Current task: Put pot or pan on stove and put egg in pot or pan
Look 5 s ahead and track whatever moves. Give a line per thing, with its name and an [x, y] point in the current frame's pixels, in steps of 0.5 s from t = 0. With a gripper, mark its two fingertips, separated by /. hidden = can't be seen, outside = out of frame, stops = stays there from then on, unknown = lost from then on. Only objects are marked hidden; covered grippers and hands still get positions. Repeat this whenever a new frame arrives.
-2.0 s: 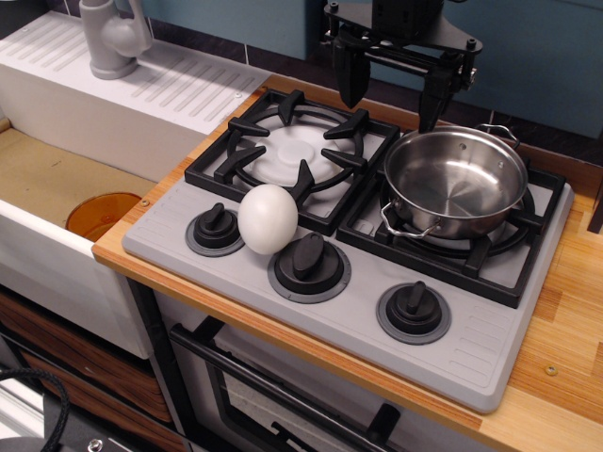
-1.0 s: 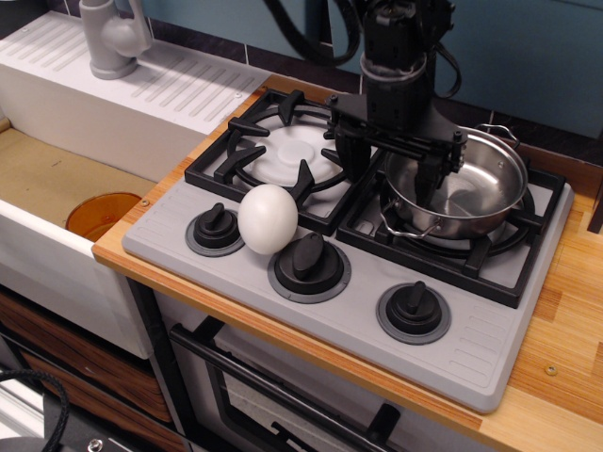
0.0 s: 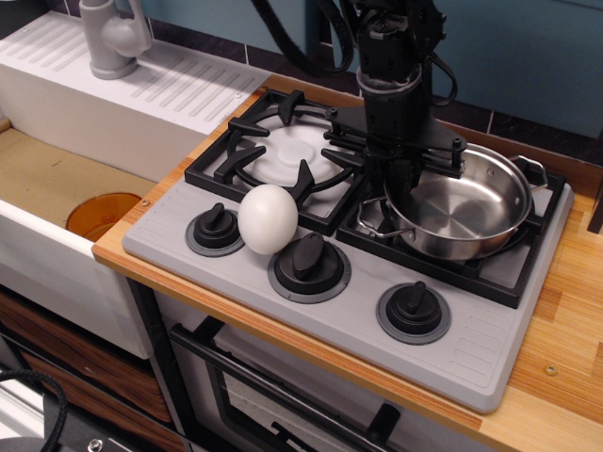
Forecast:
steel pot: [455, 201] [434, 190] [388, 125] [343, 98] [299, 105] [295, 130] stops
black robot gripper: [379, 196]/[397, 202] [361, 174]/[379, 180] [325, 115]/[339, 121] [288, 95]/[300, 103] [245, 101]/[258, 107] [238, 118]/[259, 127] [232, 95]/[283, 111] [246, 19]/[299, 33] [248, 25]/[305, 45] [241, 47]/[303, 81] [216, 110]/[279, 149]

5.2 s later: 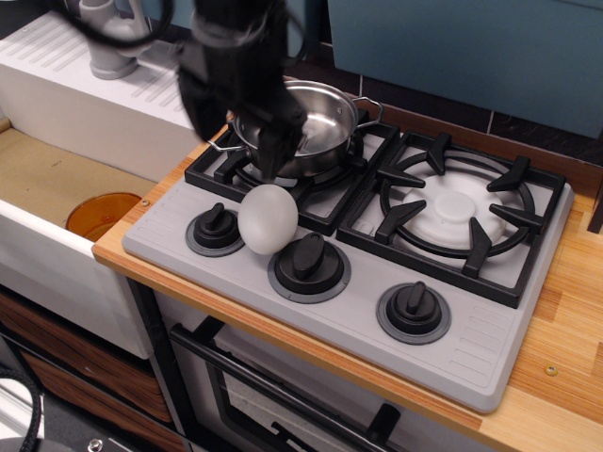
white egg: [268, 219] [267, 219] [264, 219] [263, 220] [261, 220] [251, 183] [253, 127] [280, 88] [307, 88] [312, 102] [318, 117]
black robot gripper: [204, 139]/[268, 180] [192, 184]/[256, 218] [209, 203]/[272, 235] [223, 218]/[287, 247] [223, 218]/[286, 245] [217, 179]/[280, 206] [220, 124]/[284, 150] [247, 87]/[309, 110] [272, 78]/[331, 101] [267, 72]/[328, 97] [262, 66]/[325, 92]

